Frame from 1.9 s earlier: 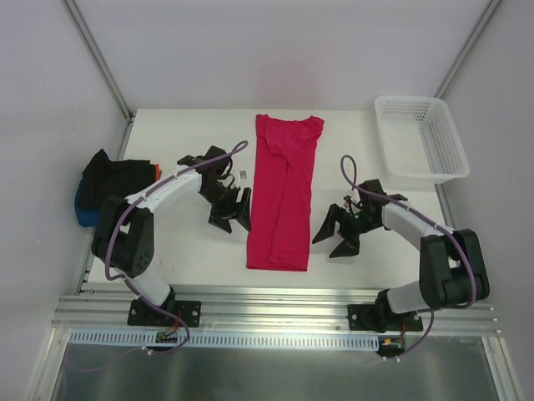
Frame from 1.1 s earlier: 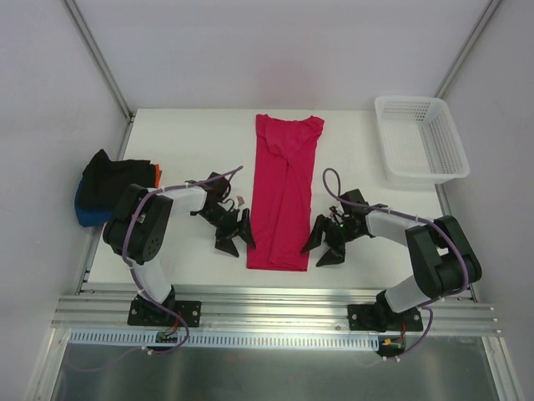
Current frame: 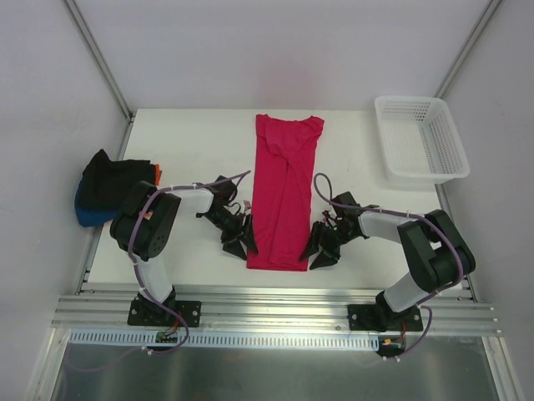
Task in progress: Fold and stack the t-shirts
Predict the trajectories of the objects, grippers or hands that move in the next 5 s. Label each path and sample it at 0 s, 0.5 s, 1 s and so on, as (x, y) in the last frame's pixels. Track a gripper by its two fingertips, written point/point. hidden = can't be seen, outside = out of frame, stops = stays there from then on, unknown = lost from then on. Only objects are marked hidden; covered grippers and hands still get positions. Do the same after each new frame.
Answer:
crimson t-shirt: (284, 191) (284, 191) (284, 190) (285, 178) (287, 165) stops
robot's left gripper: (248, 257)/(258, 252) (250, 258)/(257, 254) (253, 256)/(254, 256) (258, 233)/(259, 233) (262, 194)/(262, 194) (259, 180)/(259, 179) (246, 167)/(261, 165) (234, 158)/(250, 156) (216, 168)/(233, 166) (212, 174)/(229, 172) (213, 174)/(230, 172)
robot's right gripper: (299, 260)/(309, 267) (299, 261)/(306, 265) (299, 260)/(299, 260) (305, 231)/(305, 231) (312, 185)/(312, 185) (313, 178)/(313, 178) (305, 161)/(322, 168) (300, 155)/(314, 163) (273, 178)/(286, 186) (269, 146)/(282, 152) (275, 150)/(289, 156)

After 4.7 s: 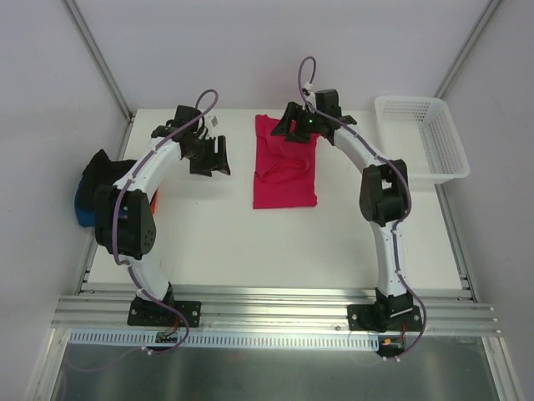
robot's left gripper: (212, 174)/(229, 172) (214, 174)/(231, 172) (212, 175)/(230, 173) (208, 178)/(230, 175) (220, 195)/(239, 190) (238, 204)/(252, 197) (260, 205)/(261, 205) (260, 208)/(261, 208) (256, 195)/(257, 195) (262, 158)/(263, 158) (254, 151)/(259, 149)
robot's right gripper: (271, 134)/(285, 139) (271, 169)/(285, 174) (268, 182)/(283, 186) (271, 146)/(286, 148) (303, 174)/(319, 179) (309, 197)/(319, 204) (312, 200)/(313, 201) (314, 201)/(314, 201) (318, 197)/(318, 197) (318, 152)/(318, 152) (309, 141)/(312, 144)

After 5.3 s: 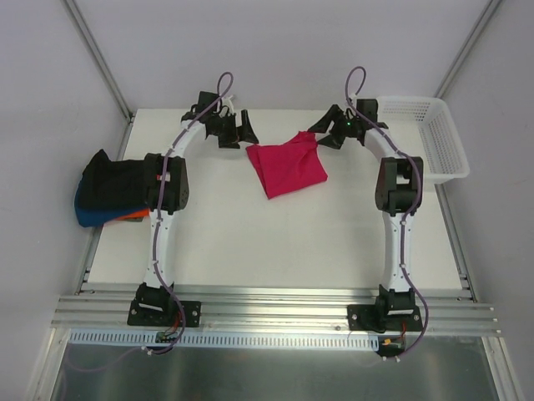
crimson t-shirt: (289, 165) (289, 165) (287, 163) (288, 162) (290, 164) (293, 169) (294, 173) (292, 174) (292, 174) (293, 175) (296, 177)
robot's left gripper: (241, 146)/(258, 141) (236, 163)/(255, 154) (241, 166)/(258, 157) (261, 163)/(276, 155) (251, 174)/(268, 163) (257, 184)/(274, 171) (270, 181)/(286, 169) (243, 182)/(260, 169) (258, 171)/(275, 162) (267, 170)/(280, 163) (272, 174)/(275, 173)
robot's right gripper: (309, 130)/(319, 141) (303, 133)/(313, 144) (289, 143)/(299, 154) (281, 141)/(291, 152) (284, 144)/(295, 155) (288, 150)/(301, 161) (290, 161)/(304, 172) stops

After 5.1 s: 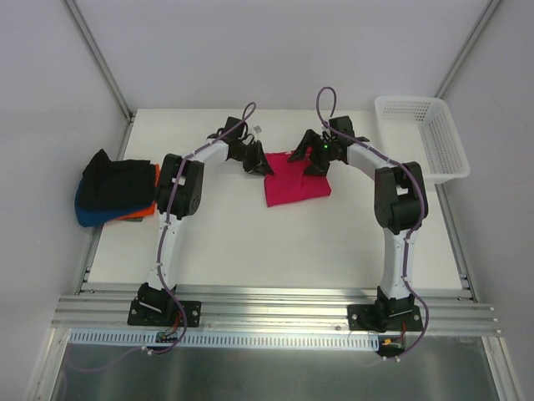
crimson t-shirt: (296, 177) (263, 175) (210, 174) (176, 172) (141, 160) (137, 167) (126, 172) (123, 175) stops
robot's left gripper: (273, 175)/(274, 174) (251, 172)/(252, 172) (193, 162)/(194, 162) (172, 166)/(173, 165) (138, 145)/(139, 145) (128, 152)/(129, 152) (111, 156)/(112, 156) (99, 164)/(100, 164) (95, 166)/(96, 166) (99, 145)/(131, 147) (136, 84)/(168, 94)
robot's right gripper: (288, 161)/(303, 172) (307, 151)/(323, 162) (319, 145)/(335, 154) (315, 147)/(332, 155) (314, 153)/(332, 161) (317, 154)/(335, 163) (317, 154)/(335, 162) (324, 160)/(342, 169) (328, 160)/(345, 169) (336, 160)/(356, 170) (344, 158)/(365, 167)

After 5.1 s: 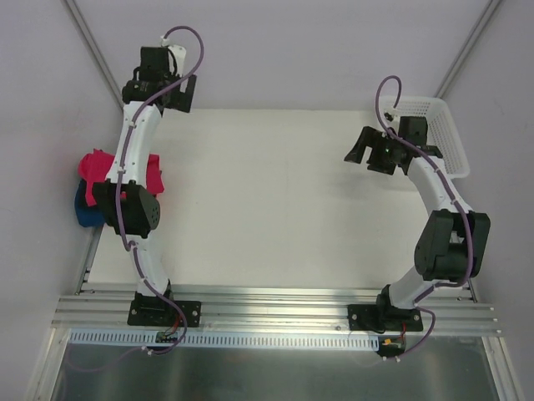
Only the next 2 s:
robot's left gripper: (151, 95)/(182, 103) (185, 151)/(211, 154) (171, 204)/(196, 206) (134, 196)/(164, 197) (146, 161)/(174, 160)
robot's right gripper: (346, 159)/(368, 167) (358, 177)/(381, 185) (357, 175)/(380, 184) (354, 172)/(376, 183) (377, 150)/(405, 159)

